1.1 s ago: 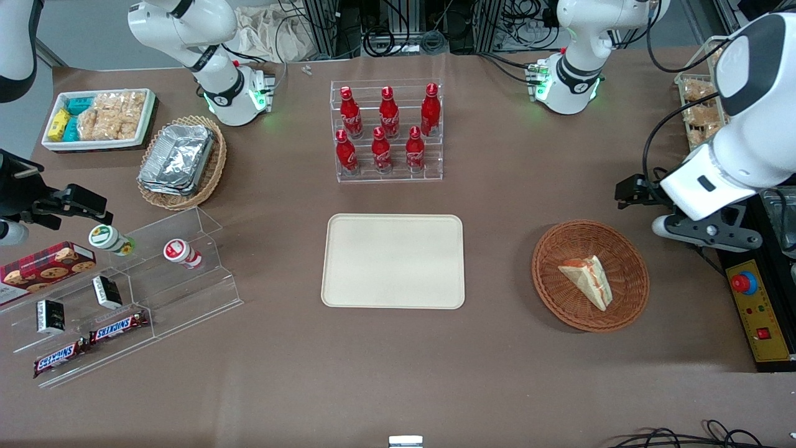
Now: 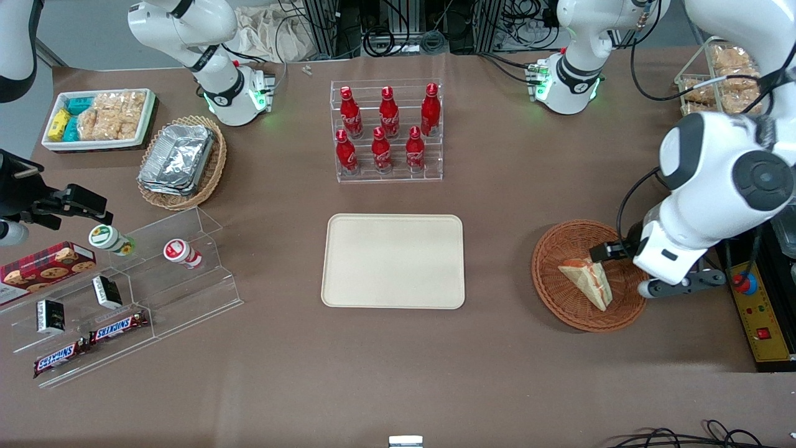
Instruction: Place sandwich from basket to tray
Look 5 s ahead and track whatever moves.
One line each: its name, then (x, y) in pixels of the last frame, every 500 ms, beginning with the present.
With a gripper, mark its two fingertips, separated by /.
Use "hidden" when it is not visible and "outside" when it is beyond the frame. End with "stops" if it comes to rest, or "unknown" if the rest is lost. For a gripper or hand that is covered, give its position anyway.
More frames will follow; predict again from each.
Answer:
triangular sandwich: (588, 280) (588, 280) (588, 280) (588, 280) (589, 281) (587, 281) (570, 265) (543, 252) (449, 254) hidden hidden
gripper: (598, 265)/(639, 257) (588, 279)/(621, 263) (584, 287)/(615, 269) (579, 288)/(607, 268) (581, 288)/(597, 274) (603, 285)/(609, 280) (614, 264)/(620, 258) (537, 238)/(546, 237) (452, 243)/(460, 243) (443, 258)/(450, 259) (444, 262)/(452, 263)

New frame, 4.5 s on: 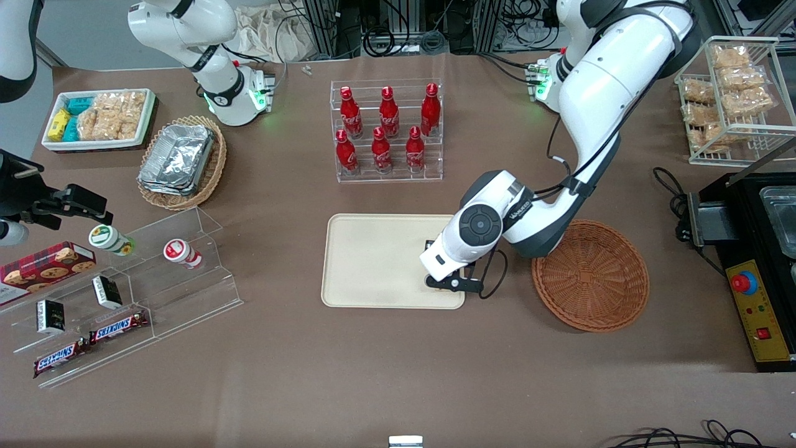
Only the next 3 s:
gripper: (443, 258)/(450, 259) (444, 262)/(452, 263) (440, 268)/(472, 270) (490, 272)/(530, 271) (544, 264)/(587, 268) (594, 242)/(638, 250) (610, 235)/(653, 245)

